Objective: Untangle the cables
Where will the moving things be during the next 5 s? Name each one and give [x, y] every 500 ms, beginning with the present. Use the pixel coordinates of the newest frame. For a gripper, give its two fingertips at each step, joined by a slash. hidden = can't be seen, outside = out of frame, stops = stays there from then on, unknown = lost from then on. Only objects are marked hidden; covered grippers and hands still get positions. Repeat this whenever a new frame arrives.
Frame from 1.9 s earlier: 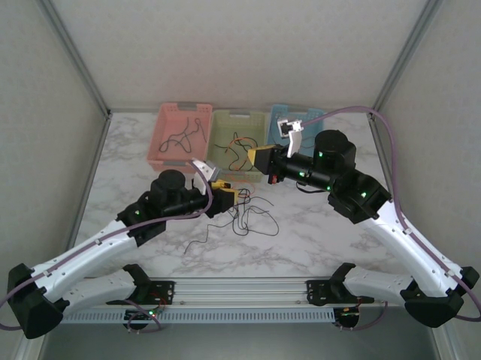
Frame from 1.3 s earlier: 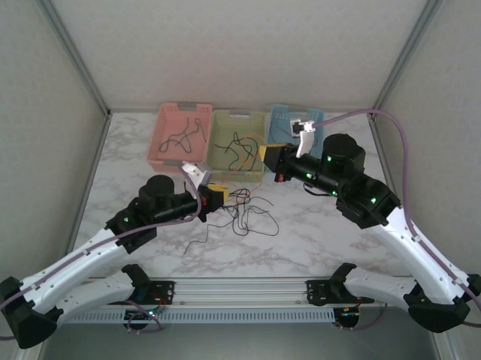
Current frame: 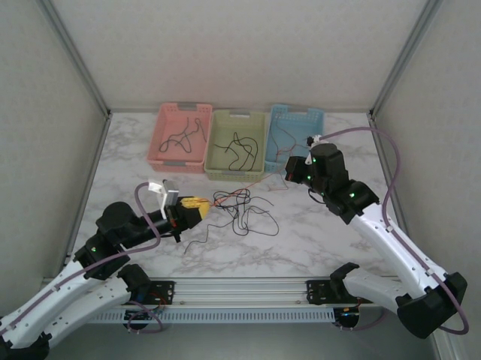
red cable: [260, 182] [250, 178] [248, 190] [251, 200] [254, 206] [254, 206] [254, 209] [257, 207] [260, 208] [262, 207] [248, 207]
robot's left gripper: [206, 201]/[206, 201] [206, 190]/[207, 190] [216, 180]/[217, 180] [218, 183]/[219, 183] [221, 182]/[221, 183] [221, 183]/[221, 183] [219, 185]/[220, 185] [221, 187]/[221, 187] [223, 183]/[223, 183] [222, 188]/[222, 188] [209, 198]/[210, 199]
robot's right gripper: [289, 160]/[289, 160] [277, 159]/[290, 161] [254, 166]/[264, 158] [239, 204]/[242, 186] [230, 205]/[232, 188] [232, 195]/[235, 182] [239, 199]/[239, 199] [242, 193]/[242, 192] [245, 191]/[245, 191] [253, 189]/[255, 185] [247, 203]/[253, 188]

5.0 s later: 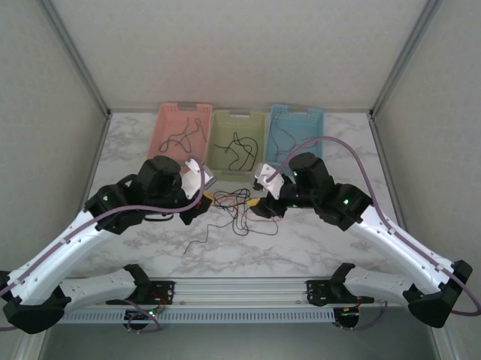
red cable: [248, 207] [246, 207] [245, 207] [245, 207] [245, 209] [245, 213] [245, 217] [245, 218] [244, 215] [242, 211] [244, 211]
robot's left gripper: [209, 198]/[209, 199] [214, 197]/[215, 197] [216, 197]/[217, 198] [216, 197]/[216, 198] [219, 199]/[219, 199] [220, 197]/[220, 197] [213, 194]/[214, 195] [211, 202]/[211, 203] [202, 193]/[202, 194] [203, 188]/[203, 189] [200, 185]/[200, 185]
robot's right gripper: [247, 202]/[253, 188] [230, 223]/[230, 206] [229, 207]/[231, 190] [229, 206]/[230, 193] [228, 202]/[231, 190] [231, 205]/[231, 201] [226, 217]/[226, 216] [228, 223]/[228, 222] [236, 228]/[237, 216] [226, 208]/[230, 193] [223, 207]/[223, 207]

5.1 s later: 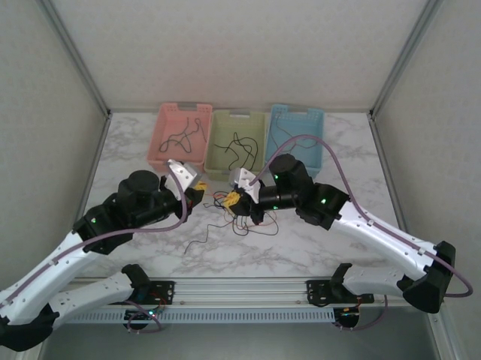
red cable: [245, 211] [252, 210] [256, 209] stops
robot's left gripper: [201, 184]/[201, 185] [204, 184]/[204, 185] [205, 186]/[208, 190] [183, 176]/[203, 192] [201, 184]/[214, 201] [221, 191]/[227, 205] [230, 199]/[233, 206] [230, 204]/[231, 205] [229, 203]/[230, 207] [228, 207]/[228, 207] [225, 208]/[225, 208]
robot's right gripper: [224, 204]/[224, 204] [227, 192]/[227, 192] [231, 192]/[231, 192] [234, 180]/[234, 180] [236, 194]/[236, 193] [234, 199]/[234, 199] [234, 201]/[234, 201] [235, 203]/[235, 203] [235, 203]/[235, 203] [235, 203]/[235, 203] [240, 198]/[240, 197]

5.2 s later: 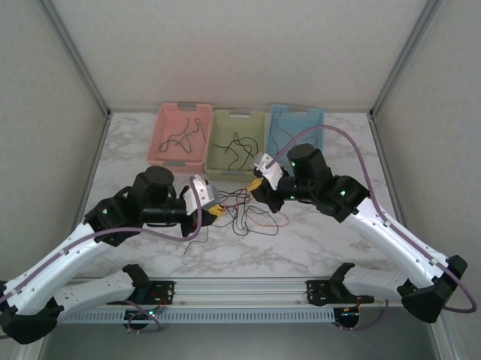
red cable: [259, 208] [267, 195] [272, 91] [286, 67] [287, 95] [288, 123] [289, 151] [292, 148] stops
long black cable: [228, 211] [228, 211] [228, 211] [228, 211] [228, 211] [228, 211] [228, 211] [228, 211] [227, 210] [226, 204] [224, 196]
robot's left gripper: [220, 211]/[220, 211] [204, 204]/[204, 204] [189, 192]/[203, 209] [186, 195]/[201, 210] [183, 196]/[200, 213] [166, 189]/[192, 204] [157, 197]/[185, 198] [189, 219]/[212, 219] [200, 232]/[212, 233] [206, 222]/[206, 222] [191, 165]/[191, 165]
robot's right gripper: [248, 189]/[248, 189] [270, 164]/[270, 164] [285, 74]/[285, 73] [293, 20]/[294, 20] [300, 55]/[301, 55] [294, 129]/[304, 129] [282, 133]/[296, 133] [272, 201]/[284, 201] [274, 198]/[285, 198] [274, 198]/[285, 198] [262, 189]/[273, 187]

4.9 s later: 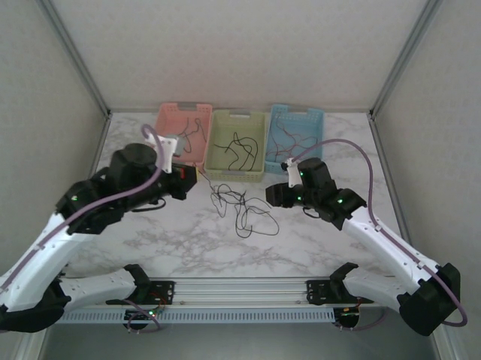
long black cable: [225, 198] [210, 200] [197, 208] [197, 207] [201, 208] [226, 178] [252, 146] [243, 148] [248, 154] [245, 162] [242, 163]
robot's left gripper: [193, 170]/[194, 170] [186, 138]/[186, 139] [185, 140]/[186, 140] [187, 143]/[187, 143] [185, 146]/[185, 146] [172, 154]/[192, 160] [180, 180]/[207, 190] [219, 182]/[238, 194] [228, 176]/[241, 186] [233, 175]/[245, 185] [231, 183]/[242, 193]
robot's right gripper: [266, 192]/[276, 190] [234, 188]/[241, 176] [196, 201]/[198, 184] [185, 200]/[186, 192] [192, 190]/[192, 189] [205, 151]/[205, 150] [245, 96]/[245, 96] [242, 93]/[242, 93] [239, 100]/[239, 99] [243, 100]/[243, 99] [247, 95]/[247, 95]

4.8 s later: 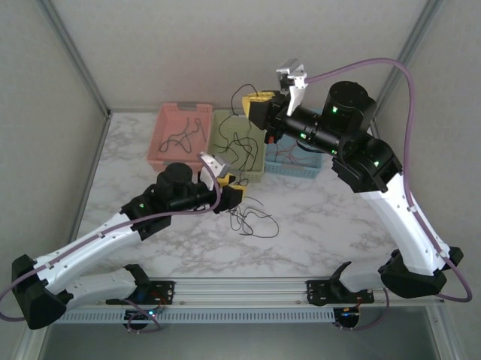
long black cable: [239, 166] [245, 158] [252, 155] [251, 157] [248, 159] [246, 168] [243, 167] [247, 175] [253, 185] [259, 196] [242, 187]
robot's left gripper: [233, 177]/[244, 186] [229, 187]/[242, 197] [230, 185]/[244, 196] [238, 187]/[248, 194] [247, 190]/[247, 190] [225, 194]/[225, 194] [203, 190]/[205, 190] [198, 191]/[204, 193] [201, 193]/[214, 197] [224, 195]/[237, 202] [224, 207]/[236, 214]
robot's right gripper: [243, 99]/[243, 99] [249, 88]/[249, 88] [249, 84]/[249, 84] [250, 83]/[250, 83] [251, 83]/[251, 83] [293, 75]/[294, 75] [300, 84]/[300, 84] [298, 93]/[299, 93] [283, 100]/[283, 100] [263, 113]/[263, 113] [248, 128]/[249, 128]

